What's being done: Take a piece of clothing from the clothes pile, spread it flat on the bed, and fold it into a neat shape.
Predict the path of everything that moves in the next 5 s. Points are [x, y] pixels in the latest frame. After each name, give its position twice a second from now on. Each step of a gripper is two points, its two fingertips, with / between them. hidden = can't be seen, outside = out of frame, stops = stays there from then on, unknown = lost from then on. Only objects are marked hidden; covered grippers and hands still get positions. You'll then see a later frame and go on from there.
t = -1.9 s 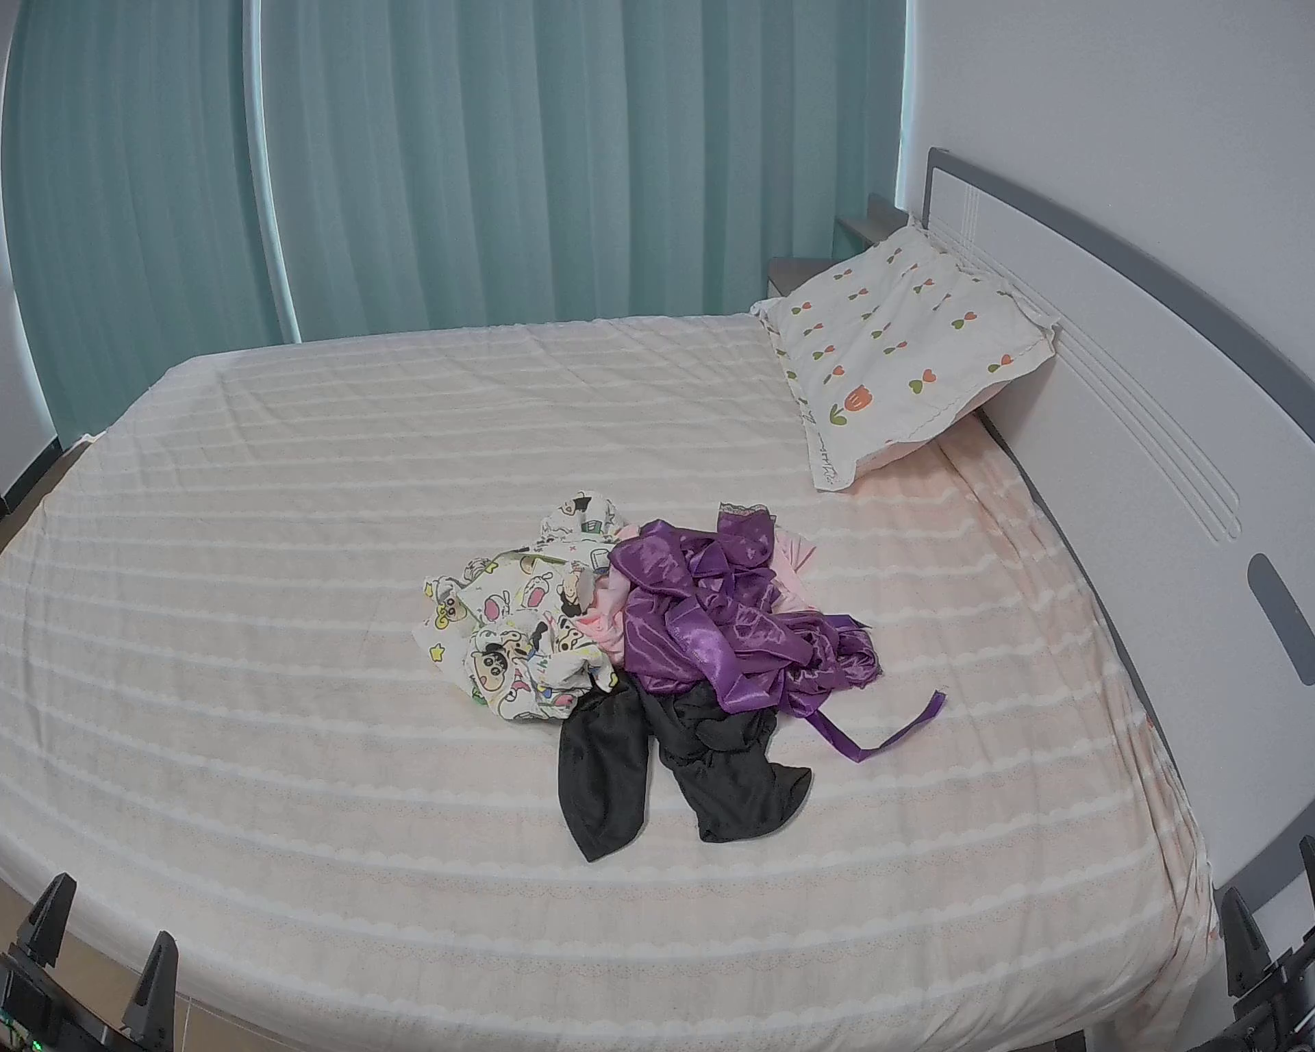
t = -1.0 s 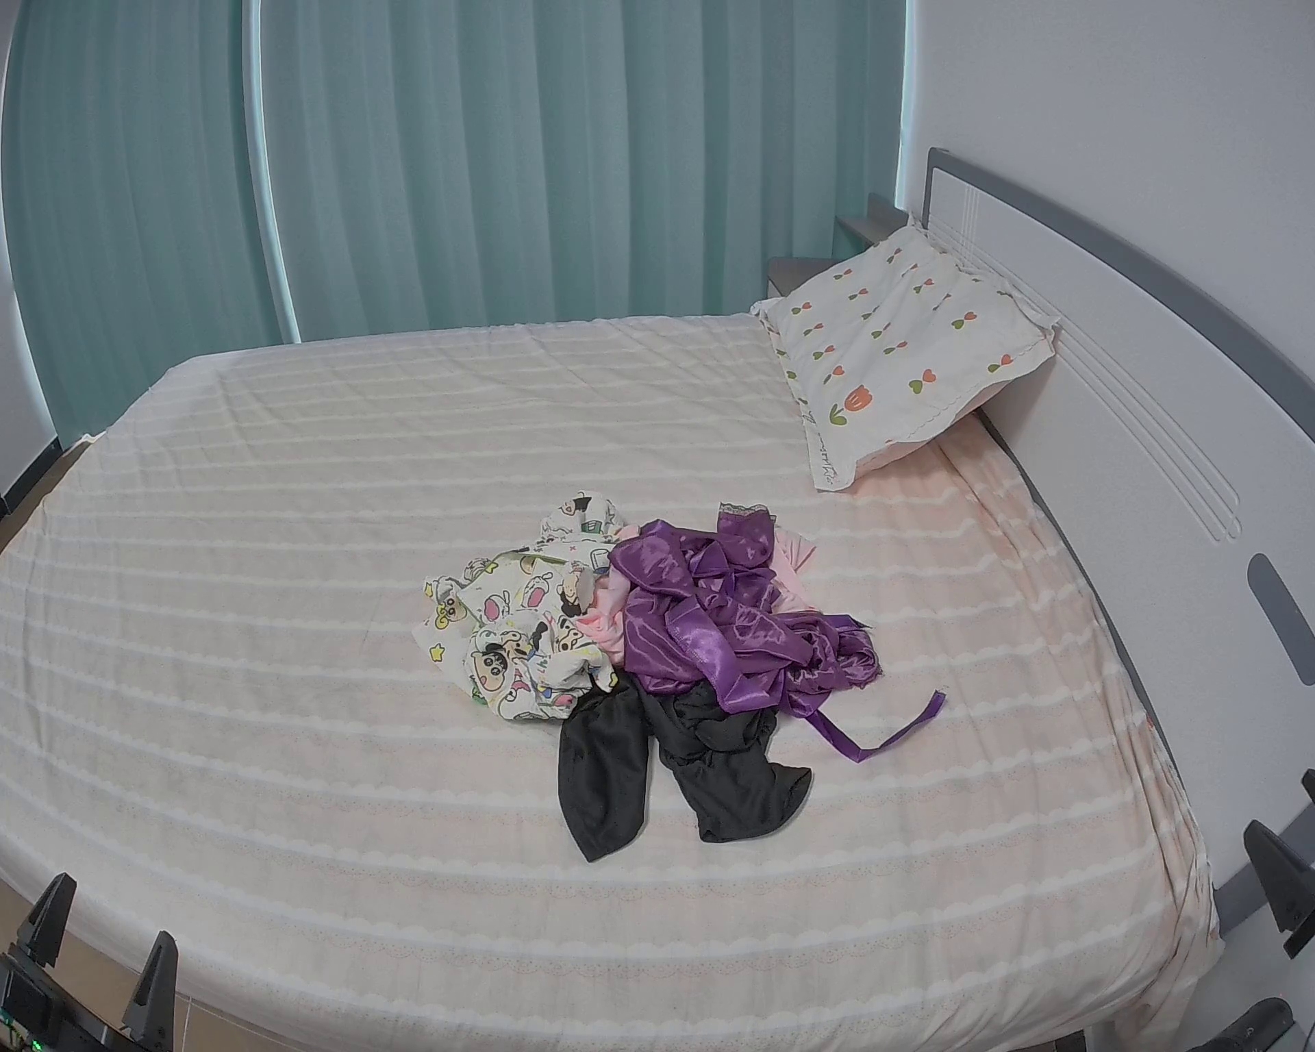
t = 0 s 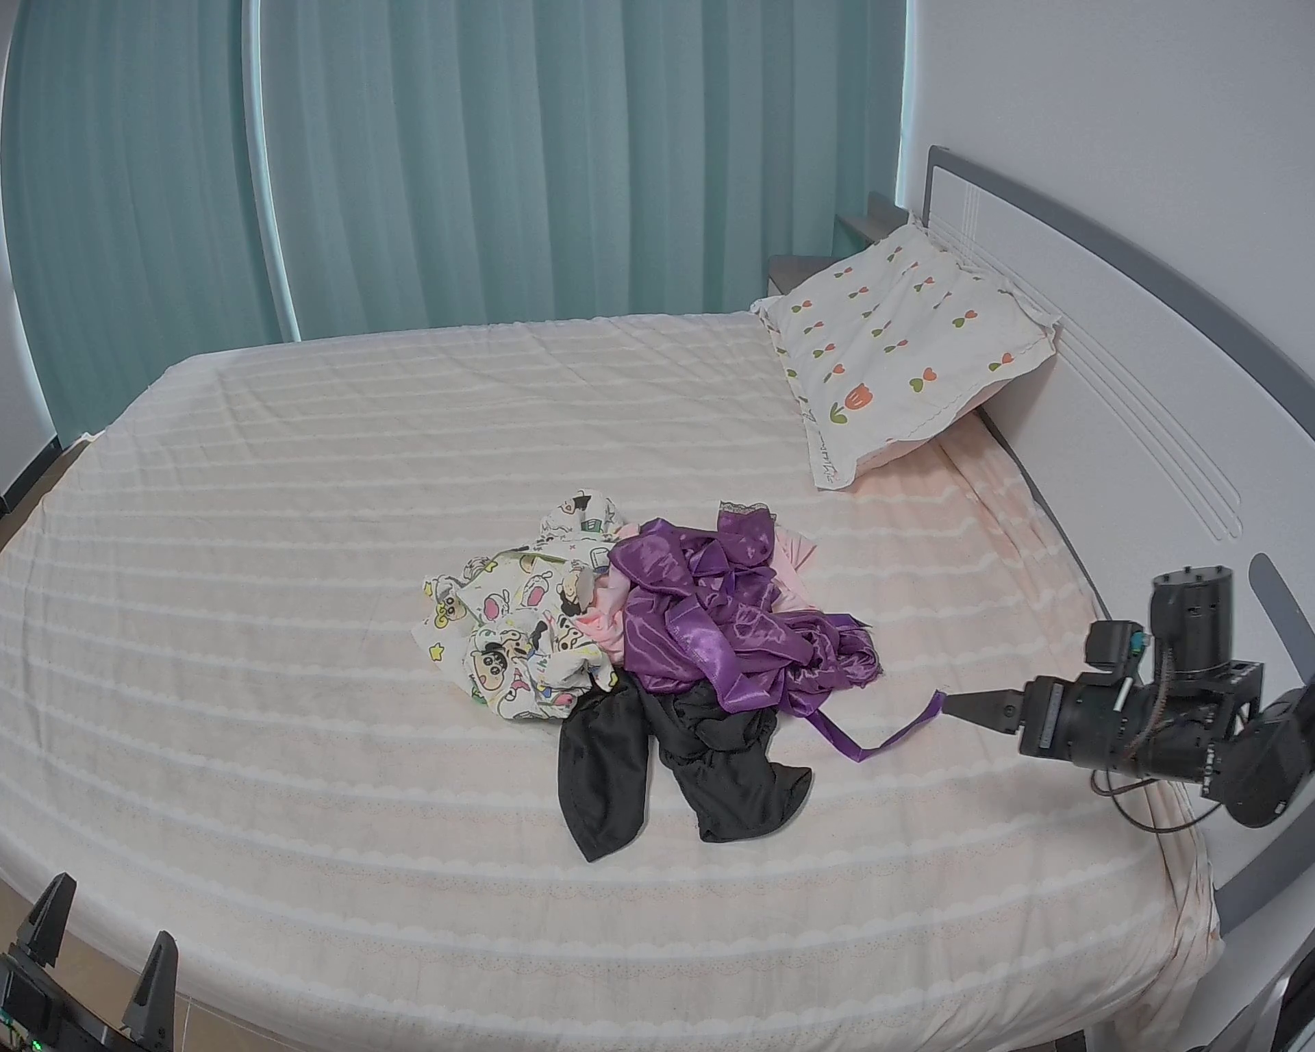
black T-shirt: [674, 756] [674, 756] [674, 756] [674, 756] [679, 758] [700, 766] stops
robot's left gripper: [69, 878]/[164, 933] [69, 878]/[164, 933] [69, 878]/[164, 933] [69, 878]/[164, 933] [69, 878]/[164, 933] [69, 878]/[164, 933] [67, 874]/[163, 932] [54, 796]/[128, 869] [245, 845]/[329, 889] [405, 856]/[507, 847] [530, 826]/[631, 804]
robot's right gripper: [947, 700]/[1017, 715] [809, 701]/[889, 729] [746, 750]/[829, 770] [712, 776]/[784, 787] [770, 774]/[775, 775] [833, 818]/[837, 820] [846, 830]/[850, 832] stops

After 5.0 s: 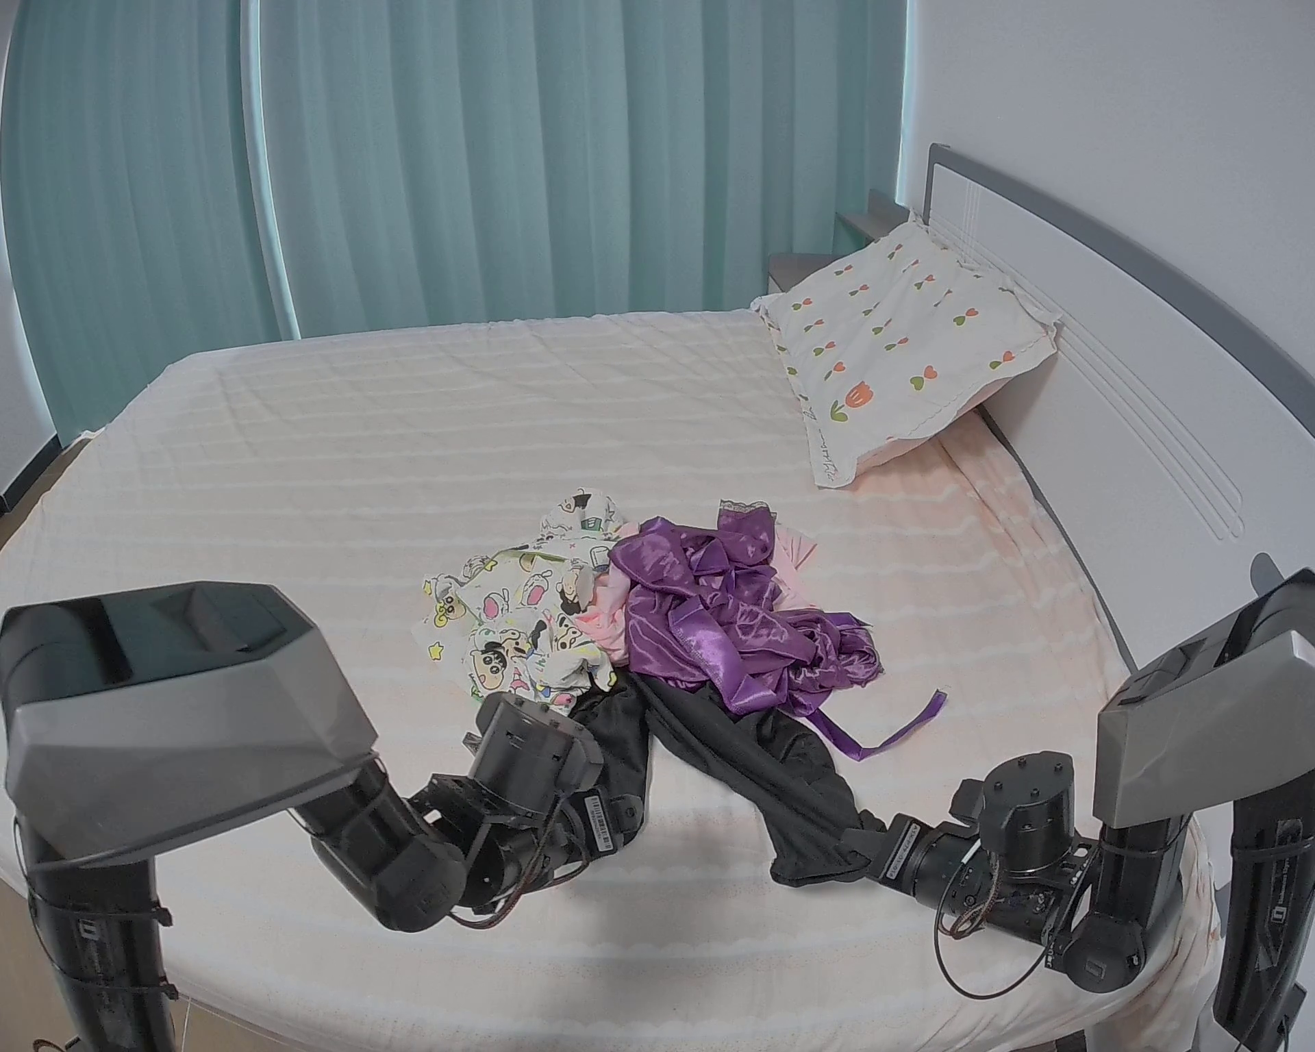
black T-shirt: [709, 770] [710, 772] [711, 774] [700, 737] [681, 675] [667, 633] [672, 674] [677, 715] [680, 722] [682, 716] [696, 718]
robot's left gripper: [530, 826]/[631, 804] [550, 817]/[646, 800] [582, 814]/[614, 808] [567, 785]/[573, 783] [504, 589]/[510, 584] [411, 463]/[414, 455] [463, 634]/[467, 628] [467, 661]/[472, 655] [470, 674]/[475, 669] [469, 677]/[473, 671] [456, 666]/[461, 660]
robot's right gripper: [849, 833]/[854, 835] [849, 836]/[854, 838] [849, 842]/[853, 844] [855, 822]/[859, 824] [903, 585]/[906, 588] [983, 440]/[984, 444] [940, 589]/[942, 594] [929, 619]/[931, 623] [924, 620]/[926, 624] [924, 613]/[926, 617] [931, 595]/[933, 599]

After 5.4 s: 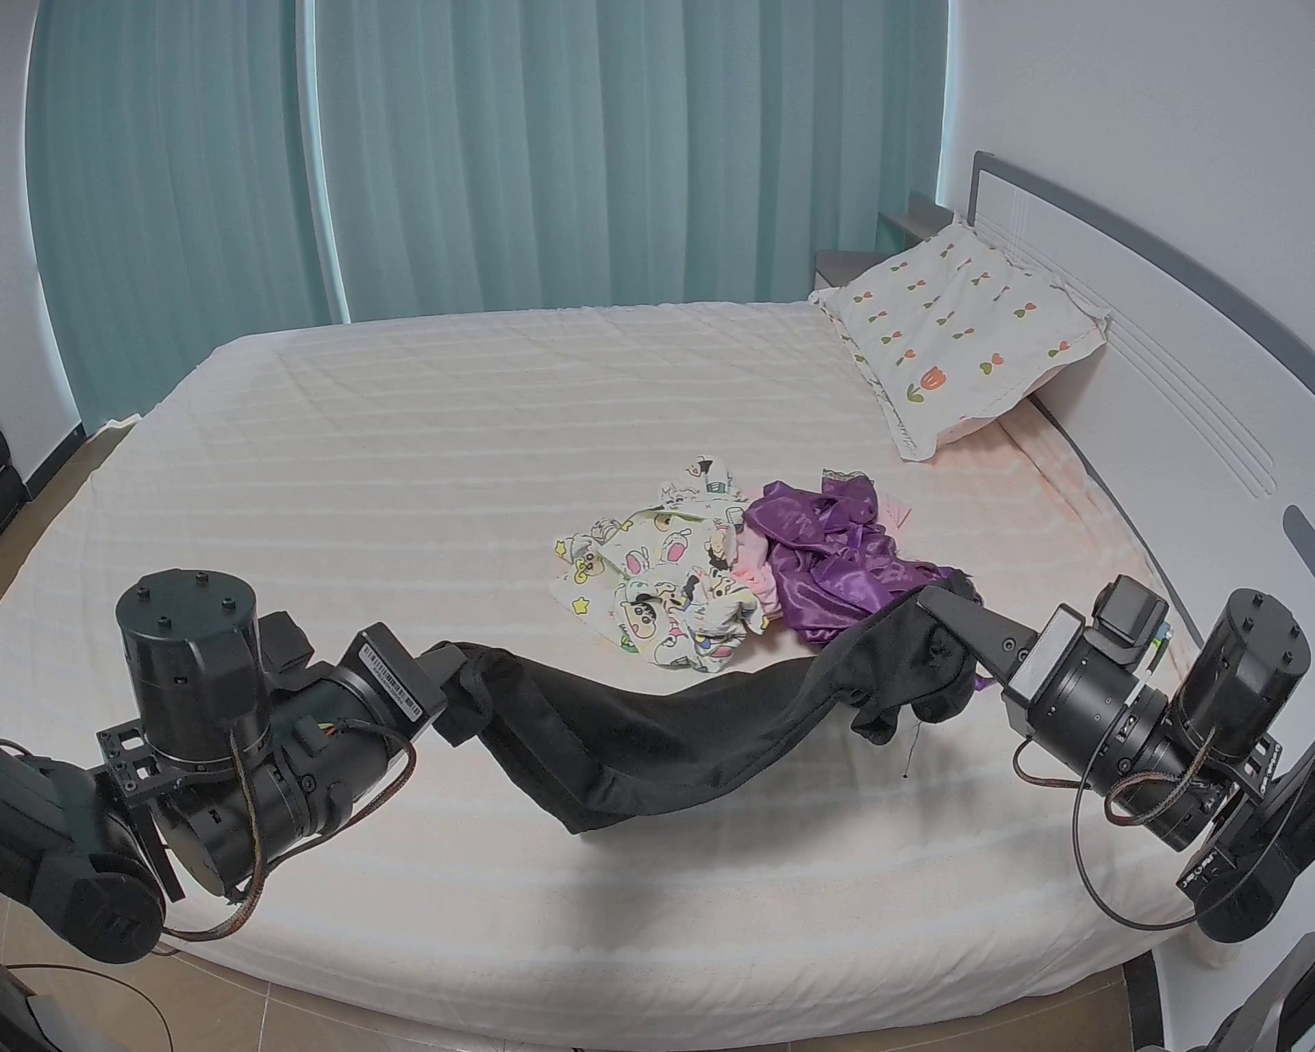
black T-shirt: [709, 721] [715, 732] [722, 743] [731, 753] [752, 759] [763, 767] [761, 764] [758, 742] [785, 644] [779, 614] [764, 672]
robot's left gripper: [453, 663]/[457, 657] [444, 656]/[448, 651] [442, 656]/[447, 651] [441, 656]/[446, 650] [438, 653]/[443, 648] [444, 663]/[449, 658] [468, 684]/[473, 679] [463, 665]/[468, 659] [389, 543]/[392, 535] [406, 511]/[410, 503] [472, 521]/[477, 514]
robot's right gripper: [930, 594]/[931, 597] [930, 595]/[932, 599] [929, 594]/[931, 598] [926, 594]/[928, 597] [931, 589]/[933, 593] [939, 593]/[941, 597] [938, 620]/[939, 623] [1006, 587]/[1005, 590] [1155, 254]/[1153, 262] [1090, 201]/[1091, 208] [1011, 318]/[1013, 323]

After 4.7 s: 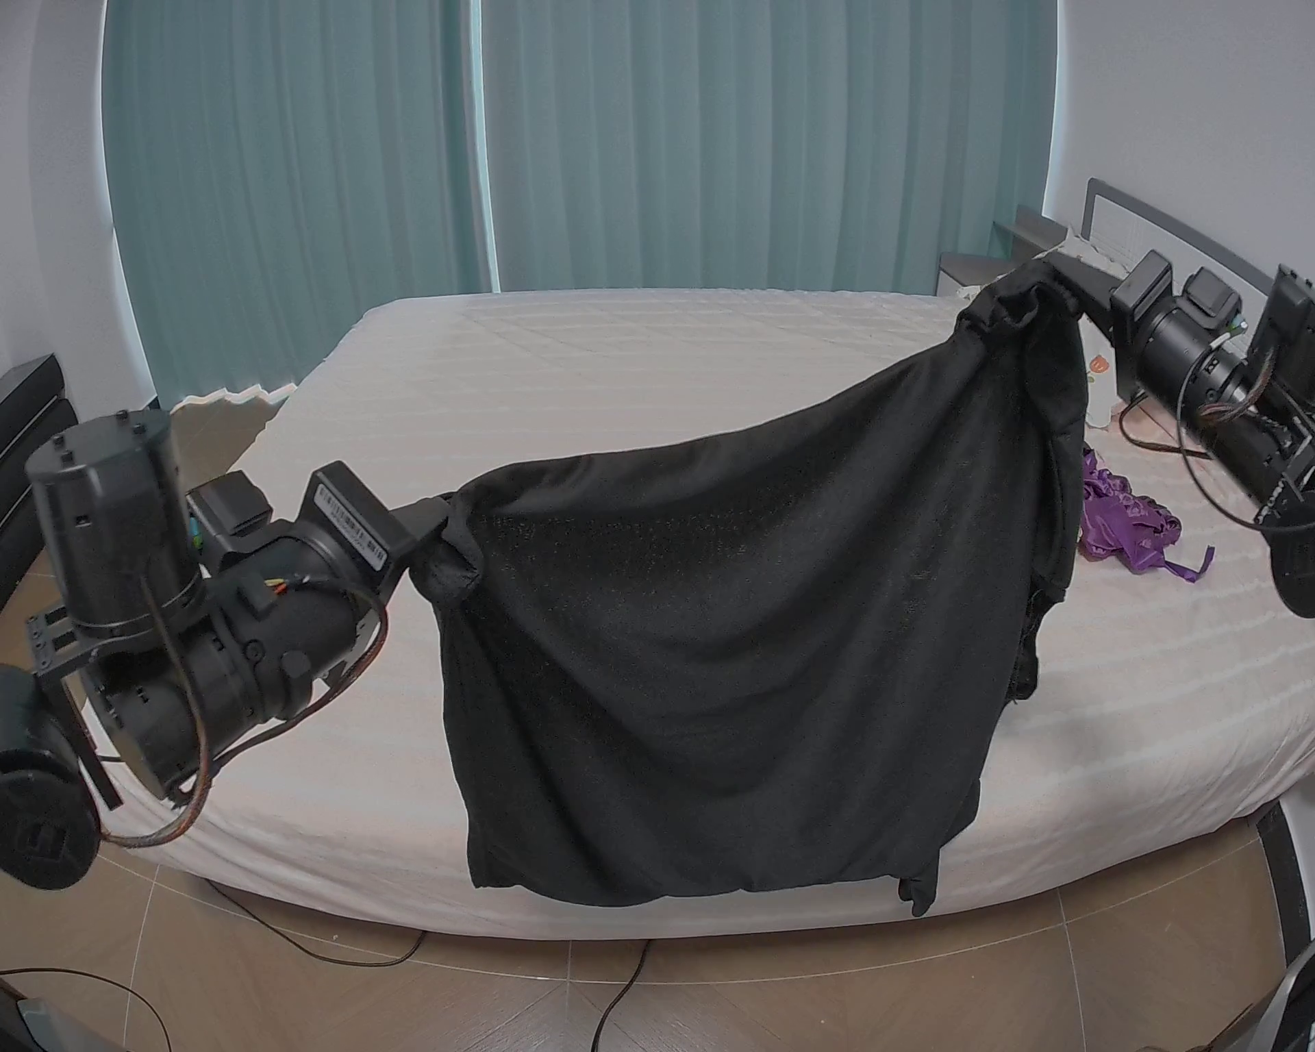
black T-shirt: [766, 633] [762, 698] [757, 763] [752, 828] [752, 830] [752, 832] [752, 832] [750, 797] [747, 778] stops
robot's left gripper: [436, 517]/[440, 510] [486, 533]/[490, 527] [519, 588]/[523, 583] [476, 643]/[536, 576] [446, 690]/[509, 626] [425, 754]/[492, 685] [445, 836]/[512, 766] [461, 890]/[534, 829] [462, 902]/[540, 850] [454, 904]/[537, 862] [473, 909]/[478, 907]
robot's right gripper: [1050, 261]/[1051, 267] [995, 342]/[997, 347] [964, 432]/[966, 436] [933, 503]/[974, 556] [974, 554]/[1017, 605] [993, 635]/[1036, 687] [1013, 707]/[1052, 756] [1011, 733]/[1050, 781] stops

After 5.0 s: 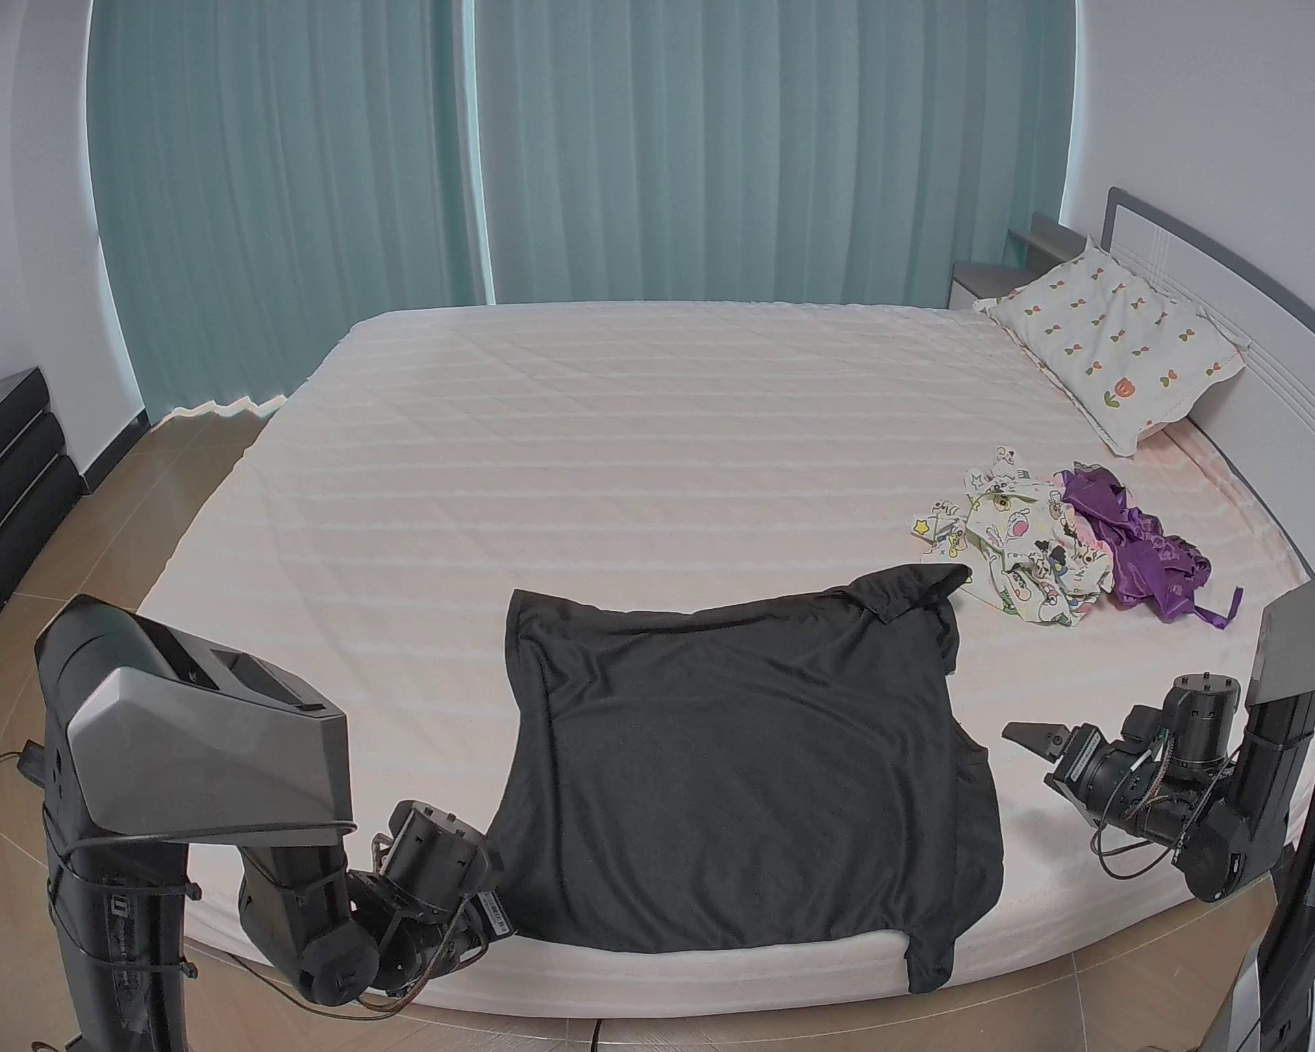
black T-shirt: [742, 770] [729, 777] [729, 777] [730, 787] [731, 838] [733, 854] [733, 855] [732, 855] [725, 847] [717, 836] [717, 837]
robot's left gripper: [473, 909]/[478, 907] [436, 948]/[442, 947] [405, 910]/[500, 884] [412, 840]/[494, 789] [422, 822]/[498, 764] [455, 736]/[526, 681] [481, 696]/[550, 649] [486, 694]/[538, 662] [457, 627]/[461, 625] [423, 614]/[440, 599] [389, 666]/[449, 615]

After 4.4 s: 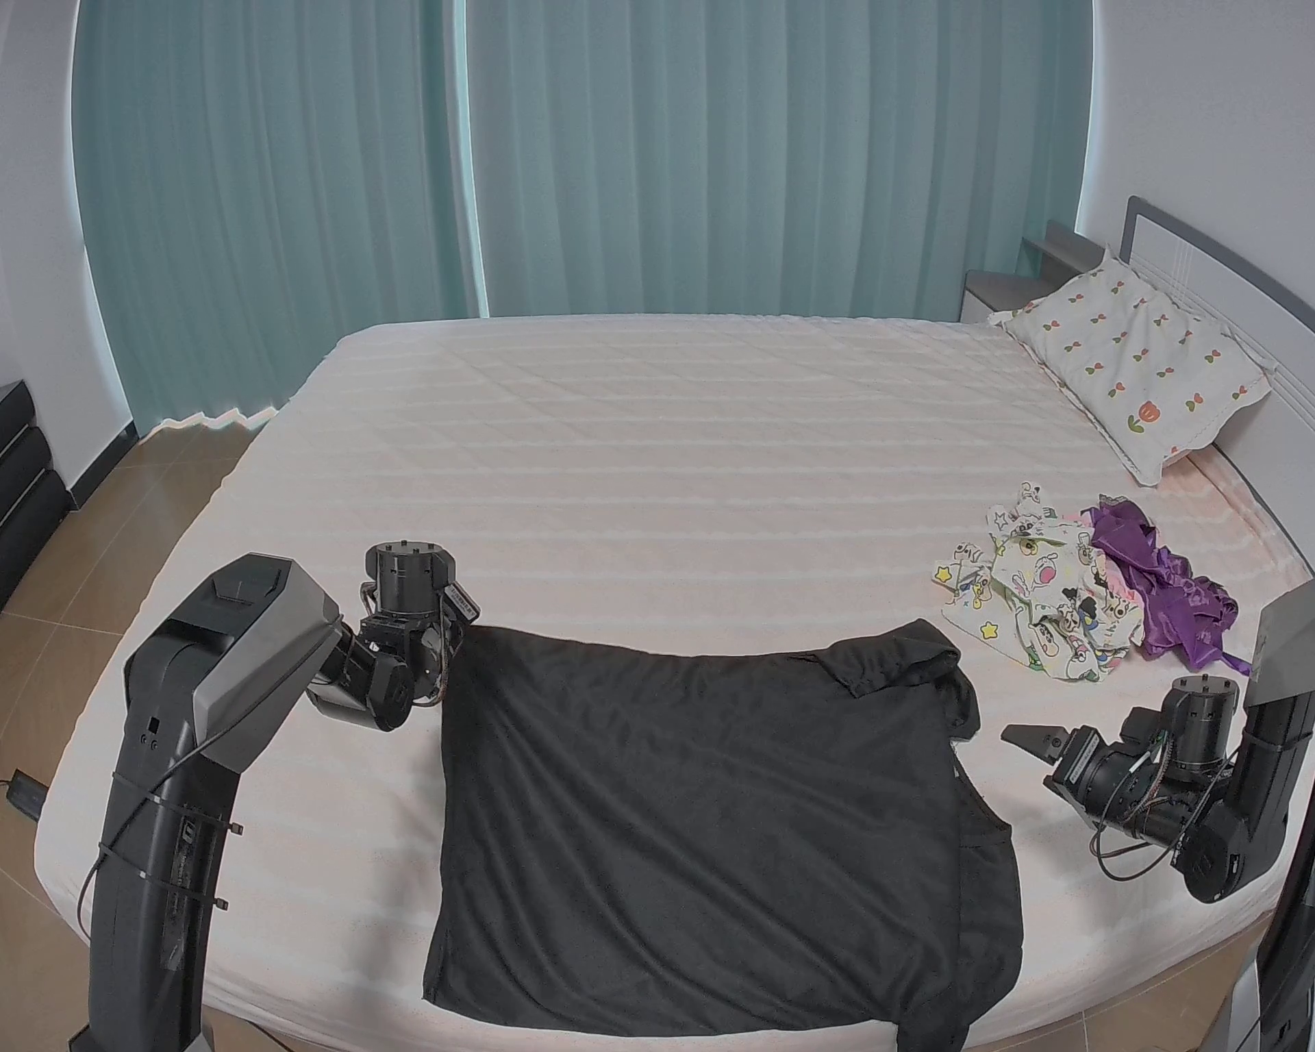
robot's left gripper: [432, 608]/[437, 604] [394, 652]/[454, 601] [388, 739]/[450, 678] [437, 807]/[486, 729] [442, 821]/[491, 742] stops
robot's right gripper: [1007, 731]/[1047, 778] [1008, 716]/[1046, 763] [941, 641]/[984, 696] [871, 615]/[923, 672] [852, 639]/[909, 689] [858, 527]/[905, 580] [883, 540]/[933, 582] [913, 587]/[965, 622] [940, 612]/[943, 614] [947, 561]/[951, 563] [925, 566]/[977, 601]

